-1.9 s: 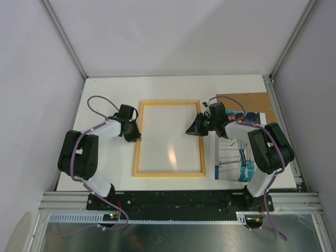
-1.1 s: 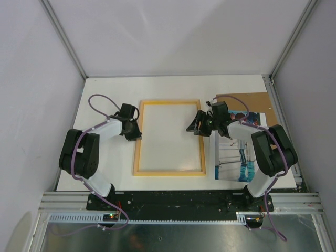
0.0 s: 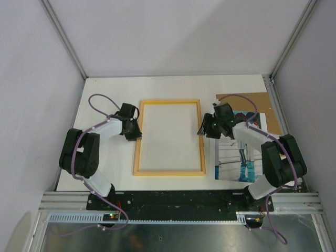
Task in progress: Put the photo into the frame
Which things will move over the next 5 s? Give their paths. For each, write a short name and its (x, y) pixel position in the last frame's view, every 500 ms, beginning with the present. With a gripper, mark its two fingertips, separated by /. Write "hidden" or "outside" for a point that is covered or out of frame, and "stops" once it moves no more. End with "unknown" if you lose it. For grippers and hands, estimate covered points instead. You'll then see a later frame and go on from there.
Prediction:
wooden picture frame: (170, 137) (170, 137) (170, 137) (170, 137) (170, 137) (157, 135) (146, 133) (145, 134) stops
clear pane: (170, 137) (170, 137) (170, 137) (170, 137) (170, 137) (157, 135) (146, 133) (145, 134) stops
robot's left gripper: (137, 139)/(140, 138) (135, 133)/(142, 131) (135, 128)/(141, 126) (136, 128)/(142, 125) (136, 128)/(142, 125) (136, 128)/(142, 125) (135, 127)/(141, 125) (143, 129)/(150, 126) (191, 136)/(201, 137) (202, 141)/(213, 142) (205, 140)/(215, 141)
robot's right gripper: (198, 133)/(206, 136) (199, 141)/(204, 142) (197, 144)/(201, 144) (200, 145)/(204, 145) (201, 148)/(204, 149) (187, 144)/(190, 144) (175, 144)/(177, 144) (180, 132)/(192, 134) (249, 131)/(260, 143) (266, 141)/(275, 156) (268, 146)/(275, 162)

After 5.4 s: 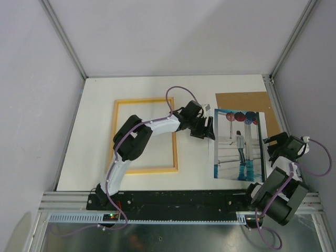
printed photo: (238, 145) (231, 138) (224, 131) (223, 130) (224, 131) (220, 127) (217, 126) (216, 130) (215, 133) (211, 134) (200, 129)
brown backing board: (250, 124) (246, 120) (243, 117) (242, 117) (242, 117) (242, 117) (242, 118) (242, 121) (242, 124) stops
robot's left gripper: (204, 138)/(214, 138) (200, 132)/(210, 132) (196, 127)/(206, 127) (195, 127)/(205, 127) (194, 127)/(204, 127) (187, 128)/(199, 129) (180, 104)/(193, 105) (134, 107)/(146, 101) (140, 110)/(151, 105) (152, 114)/(163, 110) (154, 109)/(165, 105)
robot's right gripper: (265, 140)/(272, 155) (251, 135)/(258, 148) (236, 134)/(242, 146) (237, 127)/(240, 139) (239, 132)/(242, 138) (237, 131)/(237, 131) (214, 108)/(214, 108) (185, 105)/(185, 105) (220, 123)/(220, 123) (237, 147)/(237, 147) (218, 120)/(218, 120)

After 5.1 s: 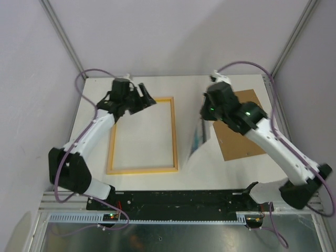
printed photo: (198, 129) (168, 129) (155, 130) (147, 131) (148, 131) (148, 132) (145, 133) stops
robot's left gripper: (143, 108)/(155, 102) (108, 119)/(118, 110) (104, 127)/(114, 117) (99, 130)/(109, 119) (99, 131)/(109, 121) (100, 133)/(109, 122) (99, 134)/(110, 123) (98, 132)/(109, 121) (101, 136)/(109, 128) (126, 127)/(137, 122) (186, 130)/(198, 130)
robot's right gripper: (201, 112)/(201, 112) (151, 120)/(151, 120) (137, 128)/(137, 128) (128, 123)/(128, 123) (136, 127)/(136, 127) (130, 136)/(134, 134) (130, 136)/(143, 130) (135, 119)/(150, 116) (169, 126)/(182, 127) (194, 128)/(206, 131) (226, 134)/(234, 138)

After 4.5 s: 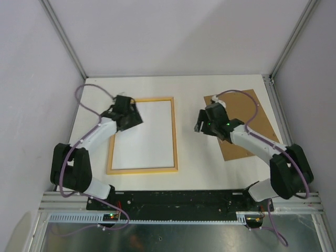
brown backing board: (242, 124) (242, 124) (241, 124) (235, 124) (230, 126) (229, 127) (229, 127) (229, 126) (228, 126) stops
robot's left gripper: (129, 126)/(141, 121) (187, 131)/(199, 131) (187, 136)/(198, 136) (178, 135)/(189, 134) (176, 134)/(188, 133) (178, 128)/(189, 127) stops
robot's right gripper: (196, 128)/(208, 130) (227, 134)/(234, 138) (222, 141)/(226, 143) (213, 139)/(217, 140) (208, 141)/(211, 142) (204, 140)/(207, 140) (205, 140)/(208, 140) (205, 139)/(207, 139) (203, 138)/(203, 138) stops

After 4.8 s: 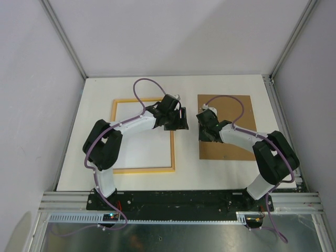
robot's left gripper: (176, 129)/(187, 128) (175, 129)/(186, 128) (175, 129)/(186, 128) (175, 129)/(186, 129) (174, 130)/(186, 129) (174, 130)/(185, 129) (174, 130)/(185, 129) (174, 130)/(185, 129) (175, 131)/(186, 130) (179, 133)/(191, 131) (186, 131)/(196, 128)

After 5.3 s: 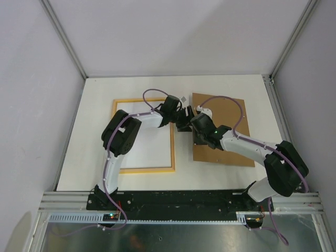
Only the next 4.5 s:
brown backing board: (221, 130) (218, 130) (214, 130) (204, 129) (198, 130) (196, 128) (195, 126) (187, 118) (180, 110) (179, 109)
robot's left gripper: (192, 130)/(200, 126) (200, 127)/(200, 126) (198, 126)/(198, 126) (177, 124)/(177, 124) (174, 126)/(175, 126) (173, 124)/(177, 122) (179, 122)/(180, 121) (176, 116)/(176, 116) (163, 106)/(163, 106) (161, 105)/(161, 105)
robot's right gripper: (196, 140)/(196, 140) (197, 138)/(197, 138) (212, 123)/(223, 126) (224, 126)/(238, 134) (216, 124)/(227, 133) (213, 122)/(224, 130) (210, 122)/(221, 131) (211, 121)/(221, 128) (207, 113)/(214, 119) (201, 102)/(202, 107)

